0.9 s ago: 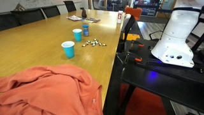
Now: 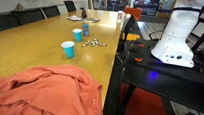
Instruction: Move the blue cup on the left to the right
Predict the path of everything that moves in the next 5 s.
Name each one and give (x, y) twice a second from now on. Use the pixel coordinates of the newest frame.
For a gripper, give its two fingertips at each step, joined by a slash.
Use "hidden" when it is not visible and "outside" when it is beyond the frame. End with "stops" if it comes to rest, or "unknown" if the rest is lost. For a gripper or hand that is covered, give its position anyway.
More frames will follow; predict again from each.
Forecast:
blue plastic cup: (69, 49) (69, 49) (69, 49) (69, 49) (69, 49) (69, 49) (69, 49) (69, 49) (66, 47) (71, 34) (88, 24)
gripper: (124, 0)/(122, 1) (104, 10)/(97, 11) (99, 12)/(92, 13) (94, 18)/(85, 20) (82, 30)/(72, 33) (78, 38)/(67, 41) (77, 42)/(67, 44) (75, 44)/(70, 46) (72, 44)/(71, 44) (73, 31)/(73, 30) (93, 21)/(93, 21)

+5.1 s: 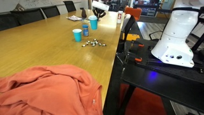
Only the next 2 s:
blue plastic cup: (93, 22) (100, 24) (101, 28) (101, 30) (101, 32)
gripper: (98, 20)/(97, 20) (104, 22)/(103, 22) (104, 27)/(104, 26) (104, 29)/(104, 29) (104, 27)/(101, 25)

